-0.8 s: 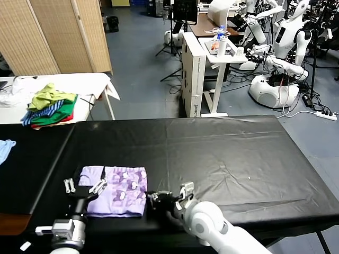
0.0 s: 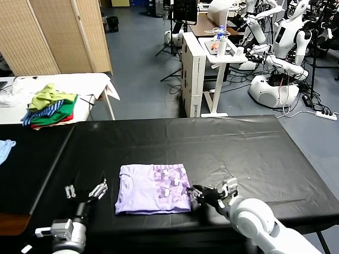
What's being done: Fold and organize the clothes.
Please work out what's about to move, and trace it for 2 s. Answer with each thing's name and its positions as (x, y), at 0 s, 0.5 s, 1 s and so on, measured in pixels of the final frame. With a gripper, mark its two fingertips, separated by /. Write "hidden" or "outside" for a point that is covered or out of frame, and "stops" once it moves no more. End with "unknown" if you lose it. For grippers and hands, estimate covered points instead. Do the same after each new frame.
robot's left gripper: (80, 170)/(106, 168) (81, 172)/(107, 170) (82, 182)/(108, 180) (85, 197)/(111, 195) (83, 203)/(110, 201)
robot's right gripper: (186, 185)/(184, 186) (206, 181)/(188, 187) (218, 172)/(200, 180) (243, 177)/(221, 184) (254, 198)/(231, 204)

